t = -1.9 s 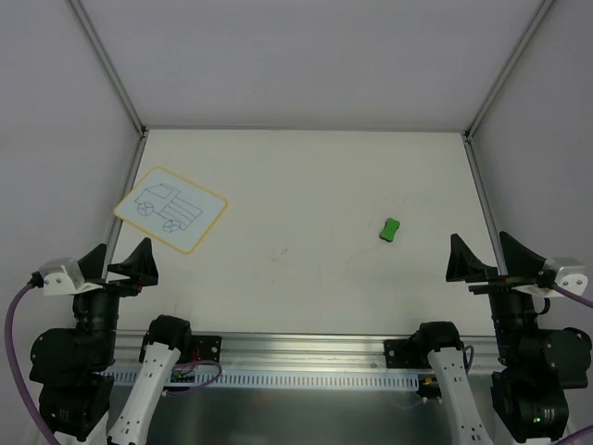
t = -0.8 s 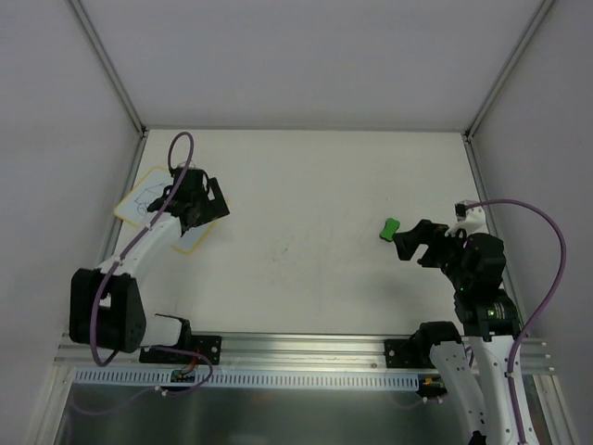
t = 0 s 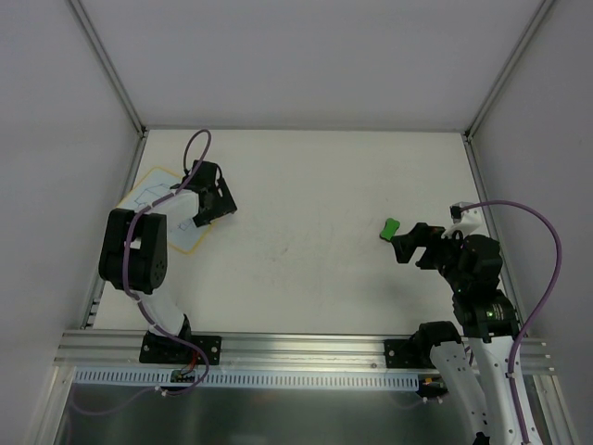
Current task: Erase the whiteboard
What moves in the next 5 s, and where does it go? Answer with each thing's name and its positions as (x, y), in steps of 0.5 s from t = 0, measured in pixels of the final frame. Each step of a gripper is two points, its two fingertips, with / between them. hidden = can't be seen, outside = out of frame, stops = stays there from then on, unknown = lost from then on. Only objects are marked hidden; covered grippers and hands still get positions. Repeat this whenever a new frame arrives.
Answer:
yellow-framed whiteboard: (172, 210) (211, 220) (253, 233) (265, 236) (265, 236) (265, 236) (265, 236) (265, 236) (265, 236) (265, 236) (290, 236)
green eraser: (389, 230) (389, 230) (389, 230) (389, 230) (389, 230) (389, 230) (390, 230) (330, 227) (297, 244) (295, 249) (315, 246)
robot's left gripper: (210, 221)/(232, 211) (237, 220)/(250, 214) (319, 241)/(332, 238) (319, 211)/(347, 209) (223, 180)/(254, 176) (194, 202)/(228, 200) (193, 202)/(227, 200) (192, 211)/(225, 208) (196, 223)/(219, 218) (205, 232)/(217, 229) (235, 234)/(235, 234)
robot's right gripper: (393, 237)/(423, 238) (393, 237)/(424, 238) (397, 236)/(428, 238) (399, 231)/(430, 240) (393, 215)/(414, 224) (384, 225)/(400, 232) (390, 228)/(395, 230) (330, 223)/(334, 223) (291, 245)/(294, 245) (294, 247)/(297, 246) (315, 243)/(318, 243)

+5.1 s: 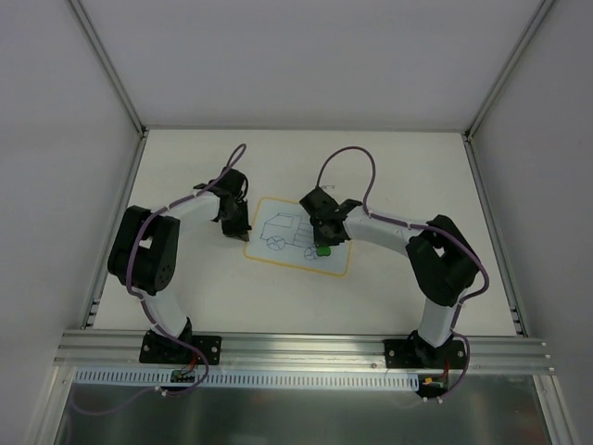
yellow-framed whiteboard: (299, 235) (313, 236) (313, 236) (313, 236) (315, 238) (315, 238) (315, 238) (317, 239) (338, 241) stops
green eraser: (322, 245) (348, 236) (348, 232) (341, 228) (353, 232) (330, 244) (348, 249) (305, 256) (354, 252) stops
robot's left gripper: (247, 239)/(248, 239) (261, 250)/(262, 250) (261, 251)/(262, 250) (261, 251)/(262, 251) (262, 252)/(263, 251) (262, 252)/(263, 252) (262, 252)/(263, 252) (261, 253)/(262, 253) (260, 253)/(261, 253) (269, 229)/(278, 226) (277, 222)/(286, 220)
robot's right gripper: (322, 242)/(325, 242) (349, 234)/(353, 234) (338, 229)/(341, 228) (317, 228)/(320, 228) (340, 231)/(343, 231) (312, 246)/(315, 246) (351, 246)/(354, 246) (305, 253)/(309, 253) (355, 250)/(358, 251) (349, 249)/(352, 250) (349, 248)/(352, 249)

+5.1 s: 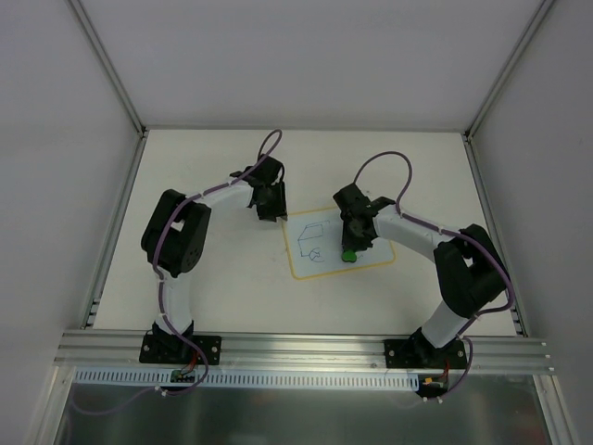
green eraser: (349, 251) (358, 250) (367, 250) (345, 246) (359, 248) (336, 254) (334, 256) (329, 259) (329, 250) (344, 230) (335, 227)
robot's left gripper: (277, 219)/(286, 218) (280, 219)/(284, 218) (286, 219)/(286, 219) (282, 223)/(283, 223) (282, 226)/(282, 226) (281, 228)/(282, 228) (280, 229)/(281, 229) stops
robot's right gripper: (349, 248)/(352, 249) (357, 247)/(360, 248) (369, 249)/(373, 249) (331, 245)/(334, 245) (369, 246)/(372, 247) (314, 253)/(317, 254) (345, 253)/(348, 254) (313, 264)/(316, 265) (337, 244)/(340, 245) (333, 229)/(336, 230) (303, 235)/(306, 235)

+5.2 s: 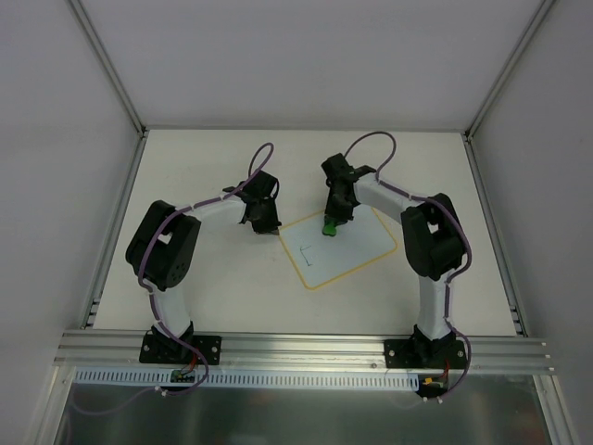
yellow-framed whiteboard: (338, 243) (338, 243) (339, 245) (346, 245) (348, 244) (348, 244) (348, 244) (345, 244) (319, 251) (299, 253) (289, 252)
green eraser: (331, 225) (315, 234) (309, 245) (327, 256) (331, 253) (331, 252) (330, 252) (326, 253) (296, 257) (275, 257) (264, 256)
robot's left gripper: (277, 232)/(278, 232) (277, 233)/(278, 233) (276, 233)/(276, 233) (270, 234)/(270, 234) (266, 231)/(274, 229) (258, 231)/(286, 224) (265, 239)/(294, 232) (262, 238)/(292, 231) (260, 236)/(290, 230) (255, 240)/(287, 238) (255, 251)/(280, 251)
robot's right gripper: (331, 224)/(334, 224) (324, 225)/(328, 226) (304, 240)/(307, 240) (332, 254)/(335, 254) (329, 251)/(335, 250) (339, 226)/(365, 225) (389, 221)/(408, 226) (386, 227)/(400, 232) (364, 244)/(373, 245) (346, 254)/(347, 254) (342, 252)/(342, 252)

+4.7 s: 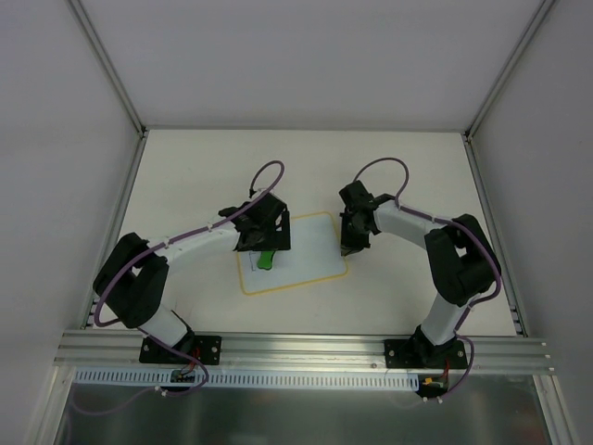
green eraser: (267, 258) (263, 256) (262, 255) (261, 254) (244, 244) (256, 269) (247, 261) (260, 246) (267, 253) (238, 255) (210, 218)
robot's left gripper: (254, 246)/(285, 246) (255, 253)/(277, 253) (254, 251)/(270, 252) (258, 251)/(265, 251) (240, 242)/(248, 242) (253, 267)/(261, 267) (242, 260)/(249, 259) (251, 243)/(258, 243) (272, 252)/(280, 252) (235, 253)/(242, 252) (210, 216)/(217, 214)
robot's right gripper: (344, 253)/(344, 253) (341, 251)/(341, 251) (340, 251)/(340, 251) (340, 251)/(340, 251) (339, 250)/(339, 250) (339, 250)/(339, 250) (339, 250)/(339, 250) (339, 250)/(339, 250) (339, 250)/(339, 250) (339, 250)/(339, 250) (335, 240)/(364, 243)

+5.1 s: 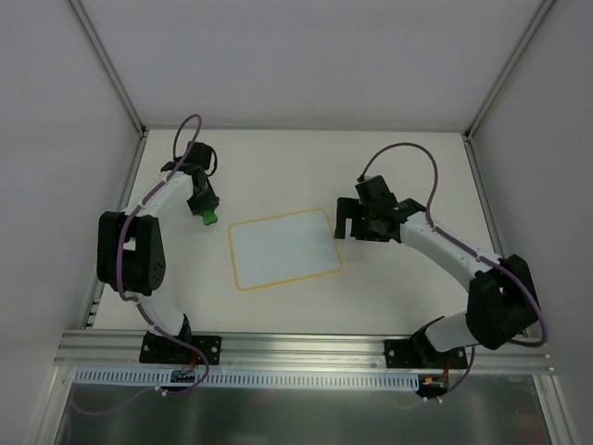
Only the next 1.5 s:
robot's left gripper: (204, 213)/(211, 210) (186, 211)/(207, 202) (158, 182)/(192, 167) (96, 204)/(144, 196)
robot's right gripper: (337, 235)/(366, 237) (368, 226)/(401, 224) (401, 212)/(440, 210) (467, 199)/(517, 200)

